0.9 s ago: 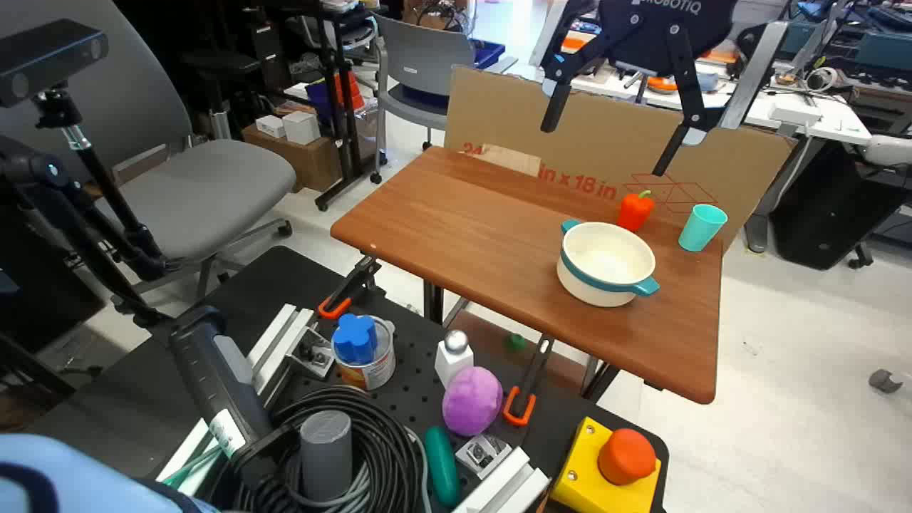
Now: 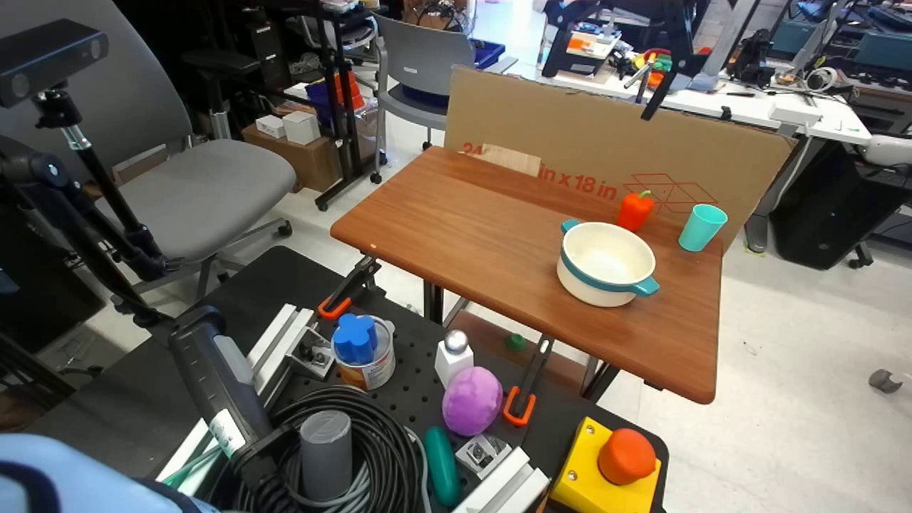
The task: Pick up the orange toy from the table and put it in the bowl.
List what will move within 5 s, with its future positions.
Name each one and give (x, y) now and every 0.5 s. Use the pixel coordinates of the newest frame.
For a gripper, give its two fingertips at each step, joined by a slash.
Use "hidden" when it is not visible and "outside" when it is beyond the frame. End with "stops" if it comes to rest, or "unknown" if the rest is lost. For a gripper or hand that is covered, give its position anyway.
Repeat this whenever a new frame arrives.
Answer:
orange toy bell pepper: (636, 211) (636, 211) (636, 211) (636, 211) (636, 211) (636, 212) (638, 213) (626, 203) (624, 176) (619, 201) (610, 237)
gripper: (645, 117)/(554, 80) (701, 41)/(617, 14) (740, 62)/(665, 39) (735, 129)/(670, 109) (712, 177)/(657, 157) (684, 208)/(635, 189) (665, 231)/(624, 216) (635, 220)/(613, 212) (632, 186)/(607, 178) (628, 225)/(599, 214) (619, 260)/(590, 248)

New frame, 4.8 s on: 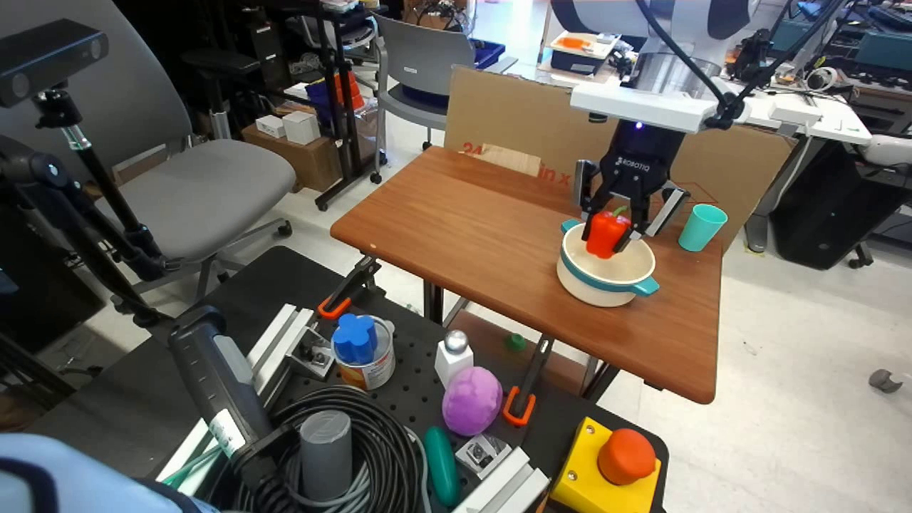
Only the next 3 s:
orange toy bell pepper: (607, 234) (614, 242) (617, 248) (610, 253) (604, 258) (602, 256) (591, 256)
gripper: (617, 255)/(588, 242) (625, 262)/(595, 251) (627, 267)/(598, 257) (622, 279)/(593, 268) (633, 278)/(586, 261) (638, 272)/(577, 253) (616, 249)/(546, 231)

